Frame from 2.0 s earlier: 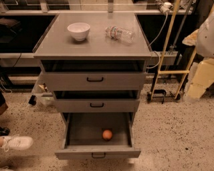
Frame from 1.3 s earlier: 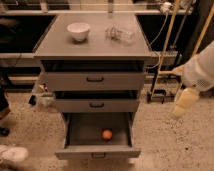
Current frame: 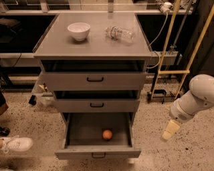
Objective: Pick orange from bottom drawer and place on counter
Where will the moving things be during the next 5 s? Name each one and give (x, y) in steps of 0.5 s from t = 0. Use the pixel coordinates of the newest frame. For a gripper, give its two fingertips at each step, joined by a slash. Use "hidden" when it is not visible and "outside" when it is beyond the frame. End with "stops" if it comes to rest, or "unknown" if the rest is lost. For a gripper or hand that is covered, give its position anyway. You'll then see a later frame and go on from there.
robot gripper with yellow fingers: (164, 140)/(167, 107) (148, 140)/(152, 110) (122, 137)/(127, 113) (108, 126)/(114, 108) (105, 117)/(109, 106) (103, 118)/(108, 107) (102, 125)/(107, 114) (101, 132)/(106, 122) (100, 135)/(105, 125) (98, 137)/(104, 127) (96, 138)/(103, 128)

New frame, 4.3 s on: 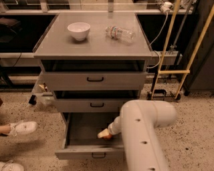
orange: (107, 135) hidden hidden hidden hidden hidden hidden hidden (106, 125) (107, 124) (108, 124)
robot gripper with yellow fingers: (99, 136)/(104, 127) (97, 138)/(103, 128) (95, 139)/(102, 129) (95, 139)/(102, 129) (95, 139)/(103, 129) (96, 139)/(103, 130) (98, 138)/(104, 131) (100, 135)/(104, 129) (104, 127)/(106, 121) (104, 126)/(107, 120) (105, 126)/(107, 120)

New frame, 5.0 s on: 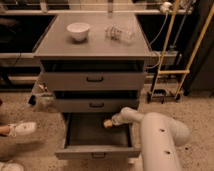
orange: (108, 124) (121, 116) (134, 108) (133, 109) (132, 112) (126, 119) (127, 117) (130, 112) (131, 108) (129, 89) (127, 55)
robot gripper with yellow fingers: (105, 126)/(107, 120) (118, 119)/(121, 112) (131, 112)/(134, 104) (129, 113)/(133, 105) (128, 116)/(131, 107) (121, 124)/(126, 114) (121, 122)/(127, 111) (122, 116)/(129, 107) (124, 111)/(130, 102) (121, 93)/(128, 84) (117, 59)/(127, 48)

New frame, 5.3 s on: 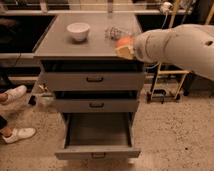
orange: (126, 47) (126, 43) (126, 41) (126, 40) (125, 38) (126, 38) (126, 38) (127, 38) stops
robot gripper with yellow fingers: (116, 51)/(125, 41) (117, 48)/(126, 37) (118, 46)/(125, 35) (119, 43)/(125, 34) (120, 41)/(124, 33) (121, 41)/(125, 33) (121, 41)/(125, 33) (118, 43)/(123, 31) (115, 45)/(121, 28) (121, 42)/(128, 26) (134, 31)/(142, 19)

